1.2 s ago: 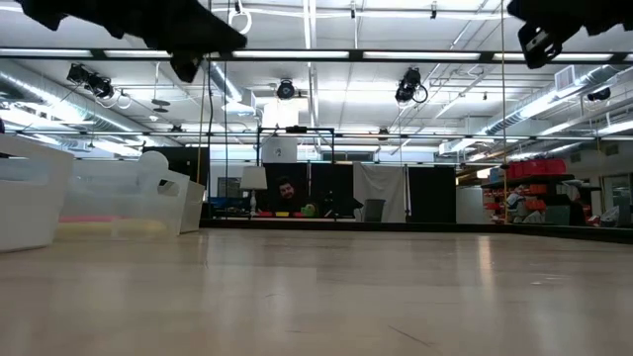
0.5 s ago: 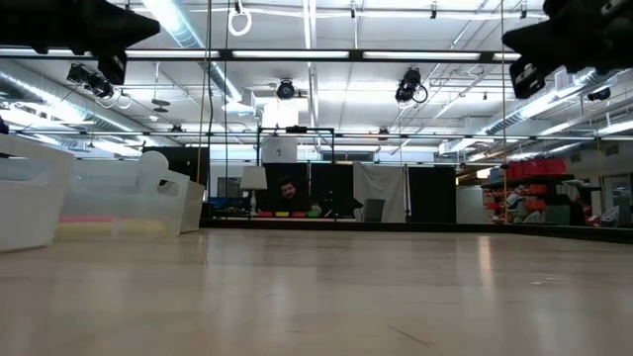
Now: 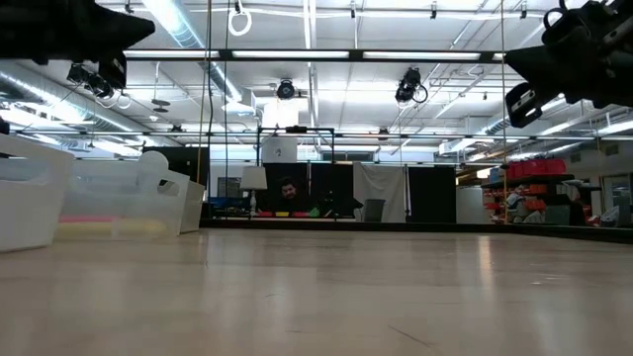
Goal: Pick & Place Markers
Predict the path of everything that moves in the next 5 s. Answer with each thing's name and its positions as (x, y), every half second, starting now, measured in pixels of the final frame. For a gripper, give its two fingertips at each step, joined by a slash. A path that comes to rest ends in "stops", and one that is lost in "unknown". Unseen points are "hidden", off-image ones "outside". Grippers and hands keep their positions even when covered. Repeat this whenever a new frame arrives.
robot's left gripper: (154, 27)/(154, 27) (169, 86)/(169, 86) (165, 85)/(165, 84) (161, 85)/(161, 85) (162, 83)/(161, 82) (162, 83)/(161, 82) (162, 83)/(161, 82) (162, 83)/(161, 82) (162, 83)/(161, 82) (162, 84)/(161, 83) (148, 81)/(146, 80)
robot's right gripper: (508, 59)/(508, 59) (503, 73)/(503, 73) (496, 102)/(496, 102) (493, 112)/(492, 112) (494, 111)/(492, 113) (514, 75)/(511, 77) (518, 75)/(515, 78) (512, 79)/(509, 81) (503, 88)/(501, 89) stops

